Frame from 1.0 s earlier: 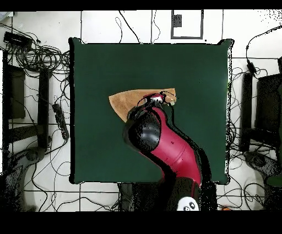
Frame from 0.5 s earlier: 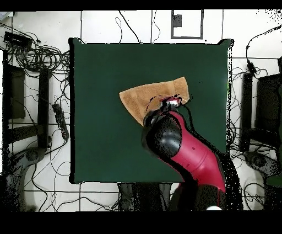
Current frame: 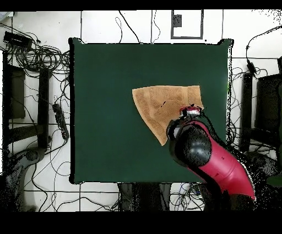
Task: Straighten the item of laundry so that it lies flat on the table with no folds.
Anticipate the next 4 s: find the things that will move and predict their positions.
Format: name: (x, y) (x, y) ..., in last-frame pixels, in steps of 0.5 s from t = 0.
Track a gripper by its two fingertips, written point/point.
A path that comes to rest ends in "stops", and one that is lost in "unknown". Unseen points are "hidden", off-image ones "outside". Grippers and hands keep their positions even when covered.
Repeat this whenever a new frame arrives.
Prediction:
gripper: (194, 112)/(194, 112) (197, 116)/(197, 116) (192, 120)/(192, 120) (185, 121)/(185, 121) (183, 125)/(183, 125) (185, 129)/(185, 129) (189, 134)/(189, 134) (194, 133)/(194, 133) (196, 131)/(196, 131)

